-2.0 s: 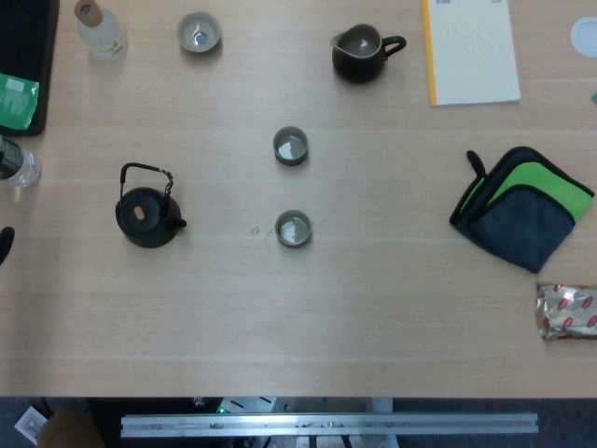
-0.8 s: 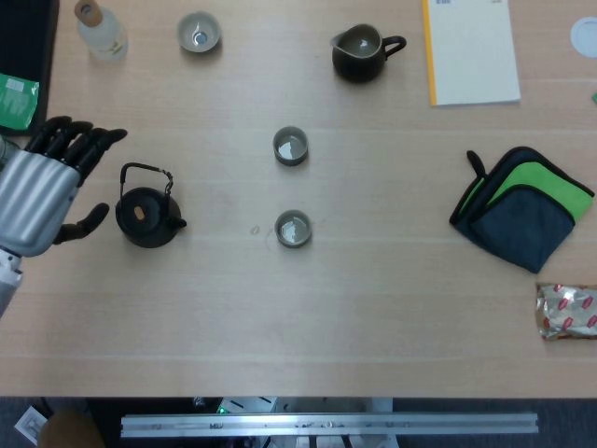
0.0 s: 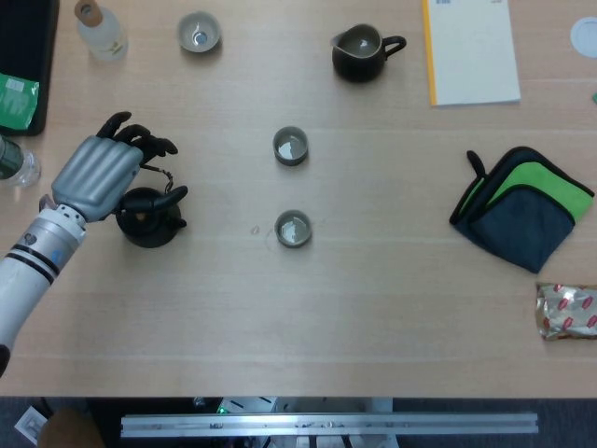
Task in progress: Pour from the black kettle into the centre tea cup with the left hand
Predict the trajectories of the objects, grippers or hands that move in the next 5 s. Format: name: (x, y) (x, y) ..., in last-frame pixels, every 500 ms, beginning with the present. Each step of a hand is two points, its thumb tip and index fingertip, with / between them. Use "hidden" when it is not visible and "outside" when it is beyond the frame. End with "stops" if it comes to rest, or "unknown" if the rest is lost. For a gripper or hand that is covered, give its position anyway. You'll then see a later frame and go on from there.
left robot hand: (185, 189)/(175, 151) (187, 181)/(169, 153) (187, 183)/(164, 166) (179, 187)/(153, 175) (150, 204)/(127, 187) (149, 227)/(123, 205) (168, 252)/(136, 218) (166, 259)/(135, 224) (166, 263)/(131, 235) (168, 268)/(128, 248) (171, 273)/(131, 255)

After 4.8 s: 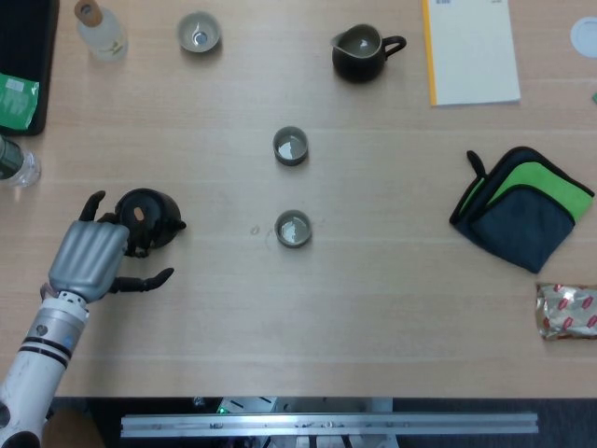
black kettle: (146, 221) (146, 221) (147, 225) (150, 232) (157, 239) (153, 217) (152, 212) (168, 209) (184, 204) (204, 203) (220, 197)
left robot hand: (172, 271)/(132, 253) (170, 278)/(130, 260) (174, 273)/(137, 261) (172, 260)/(143, 253) (152, 225)/(144, 214) (150, 217)/(136, 196) (157, 211)/(143, 193) (178, 211)/(166, 195) (205, 205)/(193, 196) (236, 204)/(222, 198) (257, 199)/(243, 193)

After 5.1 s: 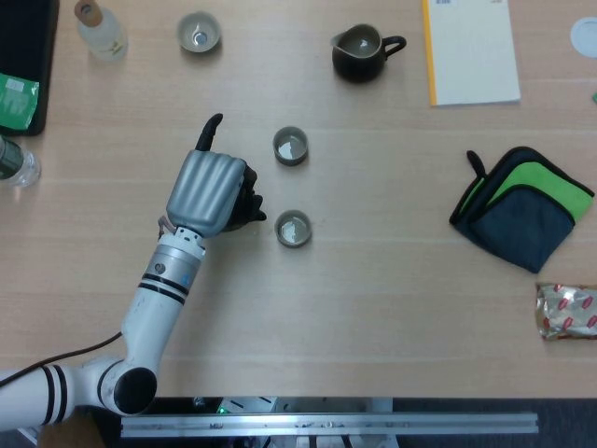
black kettle: (223, 196) (230, 188) (238, 189) (244, 199) stops
left robot hand: (260, 198)/(246, 192) (270, 190)/(256, 185) (277, 193)/(264, 188) (284, 202)/(271, 197) (288, 207)/(277, 203) (292, 208)/(282, 204) (293, 210)/(284, 206) (293, 211)/(285, 208) (293, 210)/(285, 206) (295, 209)/(285, 205) (287, 201)/(274, 197)

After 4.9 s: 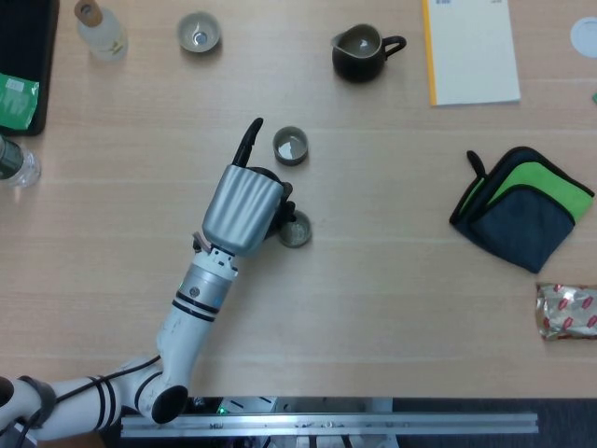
black kettle: (253, 201) (234, 191) (195, 195) (189, 199) stops
left robot hand: (293, 204)/(280, 201) (265, 189)/(248, 185) (221, 187)/(204, 182) (207, 189)/(194, 184) (205, 190)/(193, 186) (205, 190)/(195, 184) (213, 188)/(199, 182) (216, 180)/(204, 159) (201, 175)/(193, 136) (124, 198)/(124, 154) (76, 223)/(72, 179)

